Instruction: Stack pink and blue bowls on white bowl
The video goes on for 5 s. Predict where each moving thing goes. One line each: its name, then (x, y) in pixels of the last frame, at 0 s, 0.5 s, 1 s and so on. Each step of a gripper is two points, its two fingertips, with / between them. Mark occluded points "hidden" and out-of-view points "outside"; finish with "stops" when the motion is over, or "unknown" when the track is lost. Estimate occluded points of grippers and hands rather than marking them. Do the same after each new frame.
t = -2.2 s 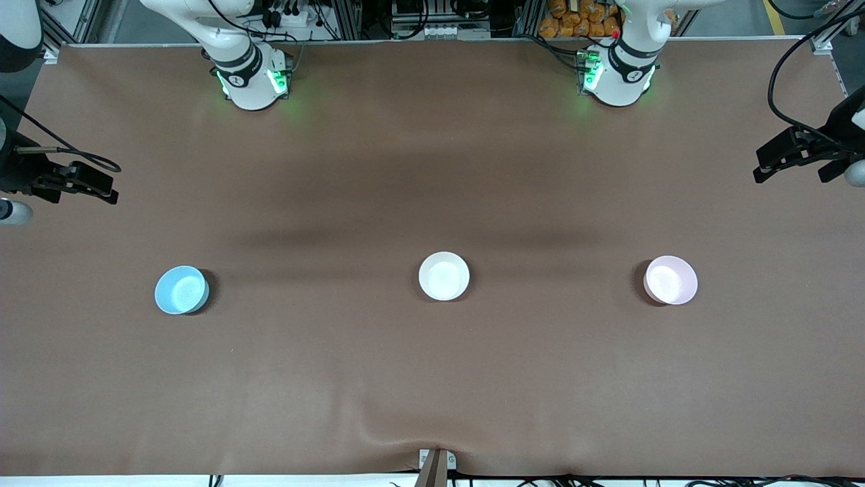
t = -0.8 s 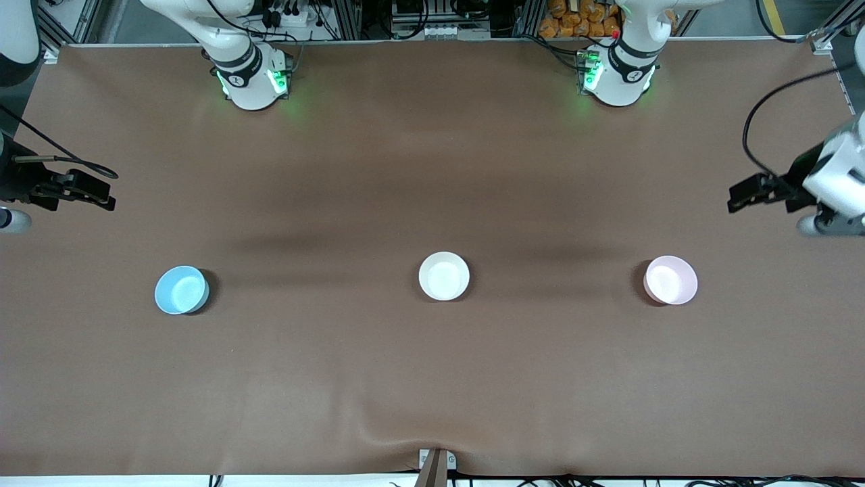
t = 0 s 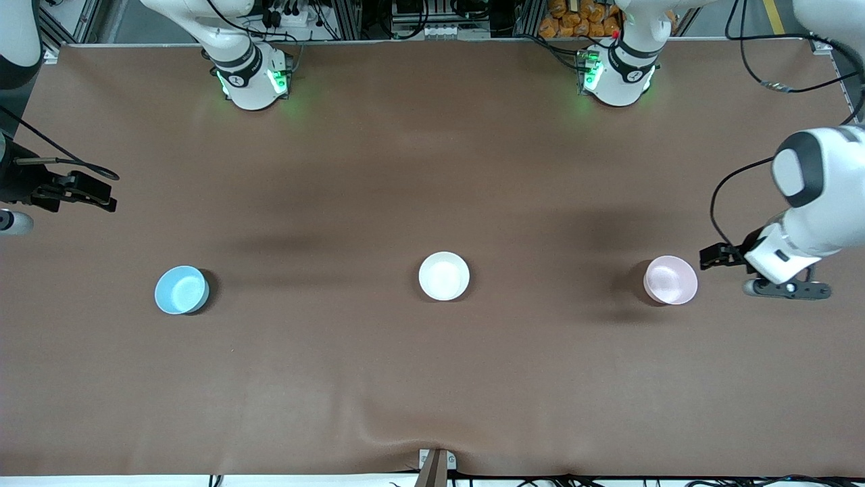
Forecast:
pink bowl: (670, 280) (670, 280) (670, 280) (667, 281) (640, 288) (573, 291) (493, 284) (440, 276) (437, 274) (445, 276) (445, 273)
robot's left gripper: (704, 267)/(747, 270) (698, 275)/(733, 279) (687, 280)/(708, 283) (692, 285)/(694, 285) (669, 294)/(669, 294) (599, 295)/(600, 295) (501, 275)/(502, 275) (463, 274)/(464, 274) stops
robot's right gripper: (61, 207)/(113, 207) (61, 208)/(114, 207) (66, 216)/(117, 215) (83, 240)/(132, 237) (91, 263)/(137, 257) (97, 286)/(142, 277) (120, 299)/(159, 287) (134, 298)/(172, 288) (141, 294)/(177, 285) (149, 292)/(177, 286) (162, 293)/(163, 293)

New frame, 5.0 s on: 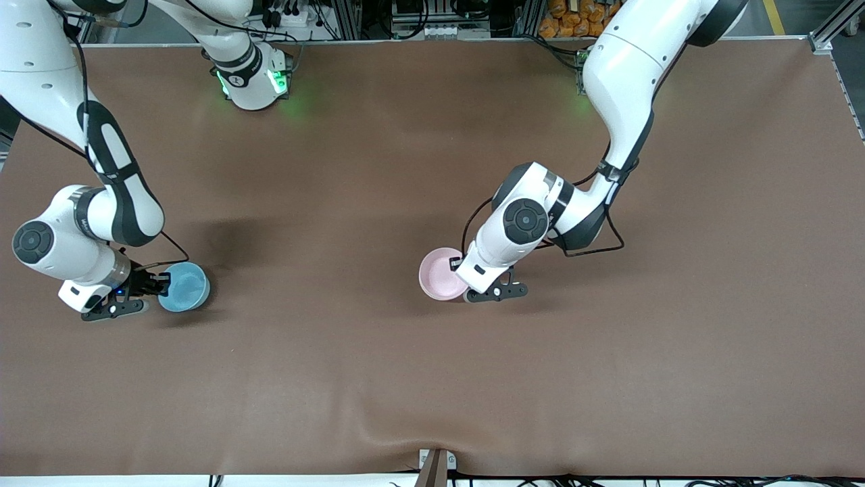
blue bowl: (182, 287) (177, 285) (194, 280) (258, 265) (338, 249) (387, 251) (421, 253) (446, 255) (448, 261) (446, 267) (444, 269)
robot's left gripper: (468, 271)/(469, 271) (465, 272)/(466, 272) (460, 274)/(469, 273) (454, 279)/(489, 274) (518, 289)/(559, 280) (582, 286)/(625, 280) (637, 242)/(686, 239) (693, 199)/(747, 198) (737, 165)/(795, 164) (740, 146)/(799, 146) (737, 153)/(795, 154)
robot's right gripper: (161, 293)/(164, 292) (153, 294)/(154, 293) (165, 287)/(166, 287) (232, 269)/(233, 269) (318, 244)/(319, 244) (363, 247)/(364, 247) (399, 252)/(400, 252) (427, 253)/(428, 253) (425, 256)/(426, 256) (421, 262)/(422, 263) (423, 266)/(424, 267)

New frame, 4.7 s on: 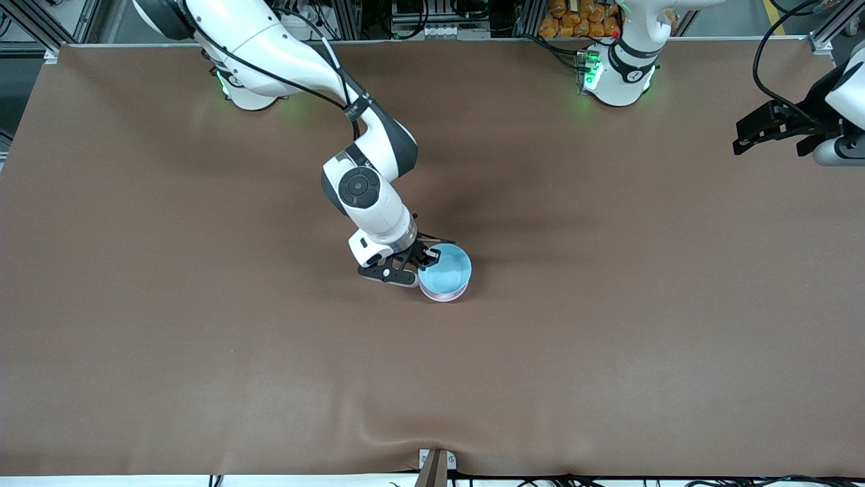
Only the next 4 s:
robot's right gripper: (422, 266)/(423, 266) (422, 266)/(424, 267) (413, 266)/(433, 270) (361, 278)/(397, 287) (256, 285)/(297, 289) (111, 249)/(158, 245) (65, 211)/(114, 205) (56, 200)/(108, 195) (49, 196)/(102, 192)

